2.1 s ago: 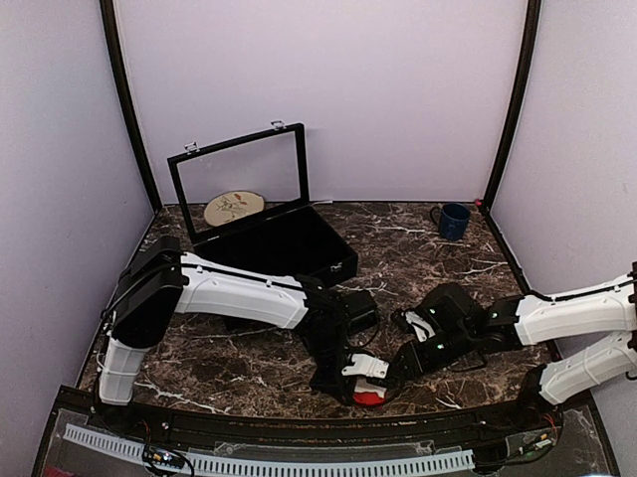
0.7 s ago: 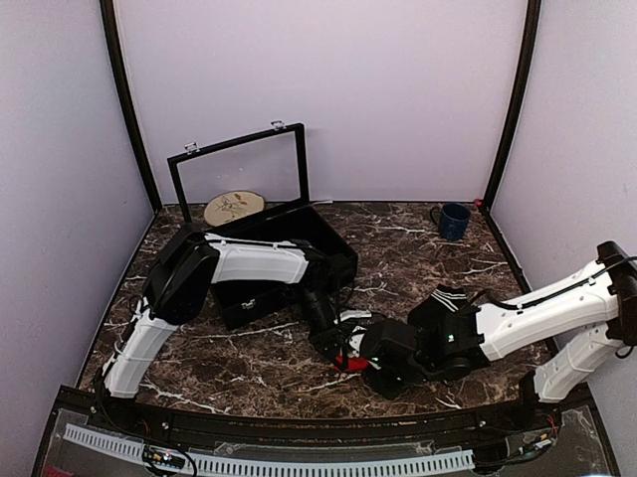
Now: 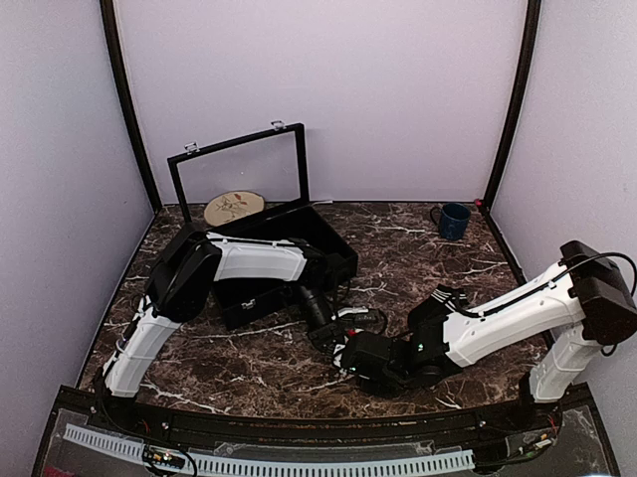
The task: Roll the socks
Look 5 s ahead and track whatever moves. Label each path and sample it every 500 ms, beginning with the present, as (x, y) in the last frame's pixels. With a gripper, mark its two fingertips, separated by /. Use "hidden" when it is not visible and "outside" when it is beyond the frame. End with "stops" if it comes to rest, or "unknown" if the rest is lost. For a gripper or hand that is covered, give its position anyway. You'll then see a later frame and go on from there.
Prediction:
red and beige sock: hidden (350, 359) hidden (351, 354) (351, 353) (352, 352) (356, 352) (361, 351) (362, 354) (365, 355) (366, 358)
left gripper: (338, 364)/(345, 358) (337, 362)/(344, 356) (337, 360)/(344, 354) (337, 357)/(344, 351) (336, 357)/(342, 351) (331, 356)/(337, 349) (321, 356)/(327, 349) (315, 363)/(325, 356) (331, 369)/(341, 352) (352, 375)/(356, 353) (364, 383)/(355, 352)
right gripper: (359, 384)/(353, 366) (359, 379)/(353, 363) (359, 377)/(353, 361) (360, 374)/(355, 358) (362, 373)/(357, 358) (367, 373)/(362, 358) (372, 372)/(367, 359) (373, 369)/(370, 359) stops

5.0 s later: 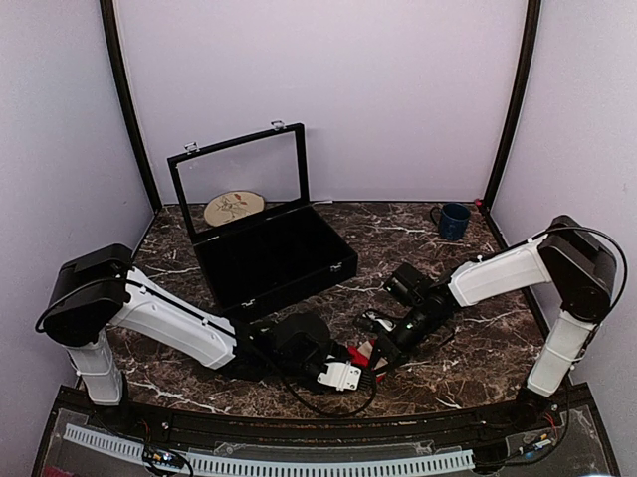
red and beige sock: (366, 358) (365, 358) (367, 360) (374, 364) (378, 369) (376, 376) (367, 381) (358, 385) (356, 381) (351, 380) hidden
left gripper: (364, 384)/(355, 352) (365, 381)/(356, 350) (366, 381)/(358, 354) (369, 380)/(366, 361) (370, 382)/(374, 367) (357, 388)/(364, 377) (344, 392)/(350, 383) (333, 396)/(340, 389) (335, 391)/(342, 385) (336, 387)/(344, 381) (336, 385)/(344, 379)
right gripper: (375, 373)/(370, 364) (377, 373)/(371, 364) (379, 375)/(373, 366) (384, 376)/(378, 367) (388, 373)/(382, 365) (393, 368)/(386, 361) (393, 364)/(387, 356) (399, 363)/(392, 353) (388, 384)/(381, 371) (372, 407)/(365, 392) (351, 407)/(346, 390)

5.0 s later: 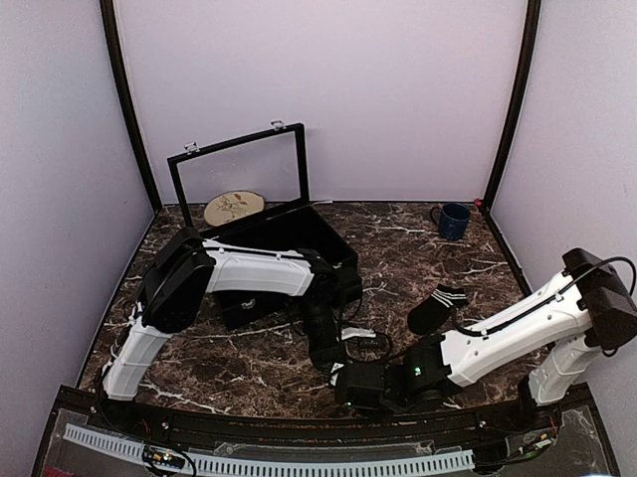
left gripper: (336, 385)/(344, 379) (336, 383)/(344, 377) (336, 381)/(344, 375) (335, 375)/(343, 369) (334, 370)/(341, 364) (326, 362)/(333, 356) (310, 353)/(319, 345) (296, 345)/(306, 337) (307, 363)/(318, 350) (337, 388)/(338, 363) (343, 394)/(338, 362)
right gripper: (350, 407)/(345, 390) (358, 401)/(351, 384) (361, 399)/(354, 381) (360, 396)/(354, 380) (361, 392)/(356, 378) (362, 388)/(357, 377) (363, 388)/(357, 378) (362, 387)/(355, 379) (347, 384)/(340, 377) (357, 385)/(350, 377) (361, 386)/(354, 378)

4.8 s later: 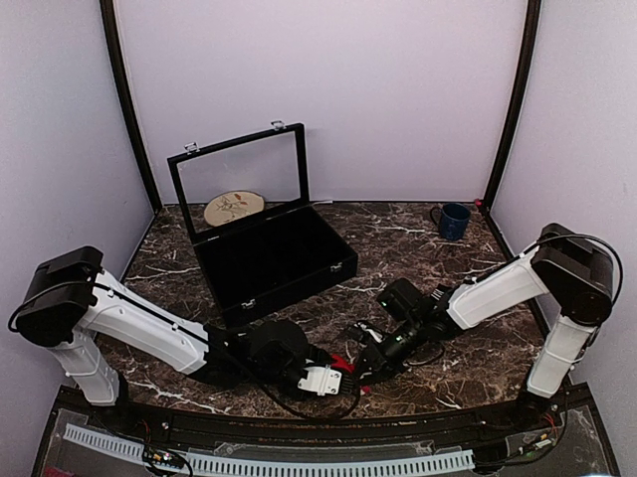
red and beige sock: (348, 374) (348, 376) (349, 376) (351, 376) hidden hidden (358, 378) (354, 347) hidden hidden (223, 270)
left gripper: (340, 392)/(338, 361) (345, 396)/(337, 365) (352, 394)/(345, 365) (357, 391)/(350, 368) (358, 391)/(358, 374) (354, 389)/(358, 376) (347, 386)/(352, 376) (339, 355)/(348, 347) (287, 311)/(297, 307) (217, 270)/(226, 270) (216, 274)/(225, 273)
right gripper: (361, 386)/(354, 378) (361, 388)/(354, 379) (363, 388)/(356, 379) (366, 387)/(359, 379) (373, 385)/(367, 377) (382, 378)/(375, 370) (390, 367)/(383, 360) (388, 349)/(382, 342) (380, 330)/(373, 324) (372, 314)/(365, 307) (372, 314)/(365, 307)

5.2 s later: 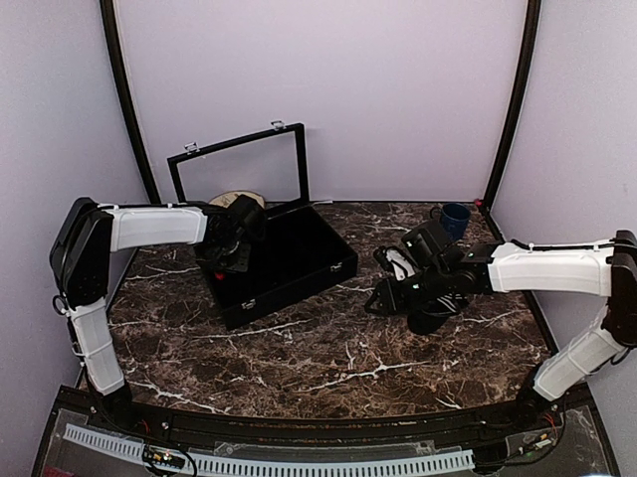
left gripper: (216, 275)/(225, 274) (214, 278)/(223, 277) (215, 283)/(224, 282) (213, 283)/(227, 283) (211, 281)/(229, 283) (210, 279)/(233, 282) (209, 277)/(233, 280) (207, 272)/(234, 275) (210, 256)/(236, 257) (264, 251)/(277, 229) (268, 260)/(285, 236)
right gripper: (371, 314)/(364, 307) (370, 315)/(363, 308) (369, 316)/(362, 309) (366, 315)/(359, 308) (364, 314)/(357, 307) (361, 312)/(354, 306) (358, 309)/(351, 303) (358, 309)/(351, 303) (363, 303)/(356, 296) (392, 284)/(385, 269) (402, 291)/(395, 275)

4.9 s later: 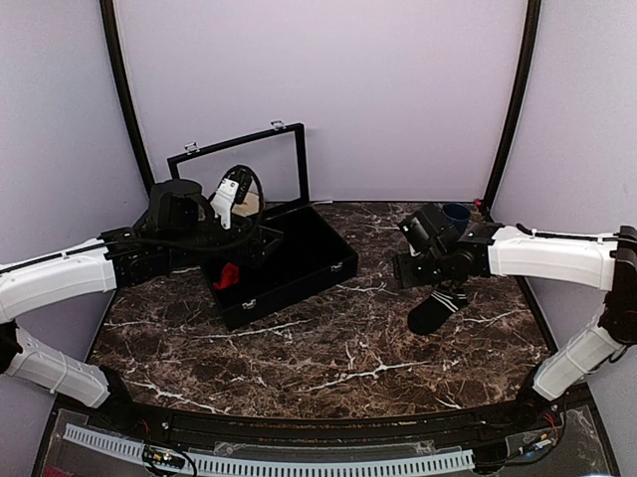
black sock with white stripes: (437, 309) (437, 310) (434, 313) (406, 323) (342, 351) (337, 357) stops
left gripper: (267, 258)/(284, 235) (276, 270)/(294, 249) (280, 277)/(298, 256) (281, 280)/(298, 259) (267, 296)/(285, 274) (256, 314)/(274, 291) (254, 316)/(272, 293) (252, 317)/(270, 294) (250, 317)/(268, 294) (248, 318)/(266, 295) (250, 337)/(273, 315)
right gripper: (401, 288)/(394, 271) (410, 318)/(398, 309) (410, 331)/(398, 324) (384, 343)/(373, 333) (323, 370)/(311, 359) (309, 375)/(295, 362) (339, 392)/(322, 379) (335, 395)/(317, 380) (329, 397)/(311, 380) (323, 398)/(304, 381) (320, 390)/(304, 374)

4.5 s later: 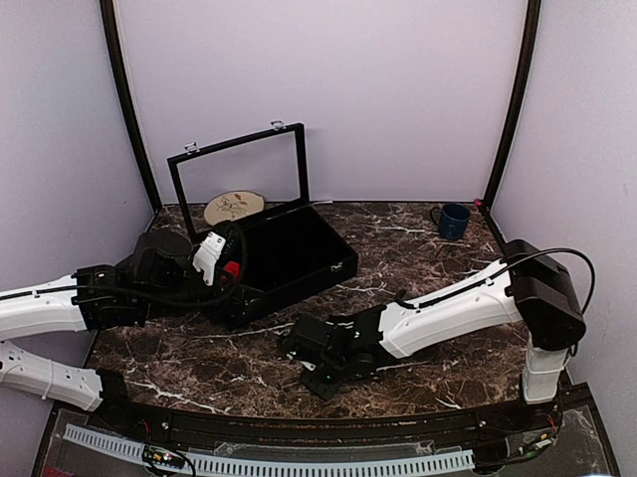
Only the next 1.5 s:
left gripper: (248, 318)/(266, 295) (250, 339)/(273, 317) (252, 360)/(281, 338) (255, 381)/(288, 360)
right gripper: (322, 398)/(304, 381) (320, 389)/(304, 374) (317, 380)/(304, 367) (315, 371)/(304, 360)

